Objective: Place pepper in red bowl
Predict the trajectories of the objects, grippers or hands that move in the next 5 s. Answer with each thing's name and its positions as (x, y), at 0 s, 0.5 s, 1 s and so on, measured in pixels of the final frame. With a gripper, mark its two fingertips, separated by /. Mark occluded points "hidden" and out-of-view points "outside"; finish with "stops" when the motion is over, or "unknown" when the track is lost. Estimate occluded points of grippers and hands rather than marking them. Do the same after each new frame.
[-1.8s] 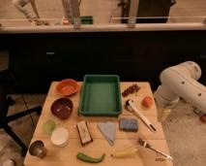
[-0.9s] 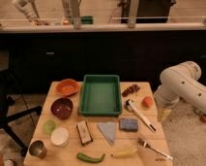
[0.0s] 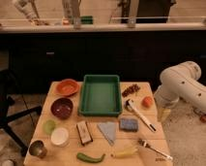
robot's right gripper: (160, 121)/(154, 97) (155, 120)/(154, 96) (132, 118)/(139, 95) (112, 119)/(119, 94) (106, 121)/(112, 95) (103, 125)/(108, 99) (91, 144)/(94, 117) (83, 155)/(90, 128) (83, 164)/(91, 138) outside/(92, 144) outside/(91, 145)

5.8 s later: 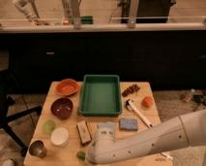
green chili pepper: (90, 158) (91, 149) (92, 140) (92, 133) (91, 128) (87, 118) (79, 104) (72, 95) (67, 90) (67, 89) (68, 87)
robot's right gripper: (86, 158)/(87, 155) (90, 155)/(90, 153) (92, 146)/(92, 144) (88, 128)/(89, 126) (88, 126)/(89, 124) (85, 118)/(85, 117) (77, 102)/(77, 101) (70, 95)/(70, 93) (65, 89)/(65, 88) (65, 89)/(65, 88) (67, 86)/(67, 85)

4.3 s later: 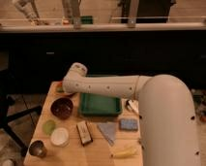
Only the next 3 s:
green chili pepper: (67, 89) (67, 88) (69, 85) (70, 84) (71, 84) stops
robot's right gripper: (65, 89)/(65, 88) (66, 88)/(66, 87) (68, 84)/(68, 83) (69, 83)/(69, 82) (70, 82)/(70, 81) (70, 85)/(70, 79) (71, 90)/(70, 74)

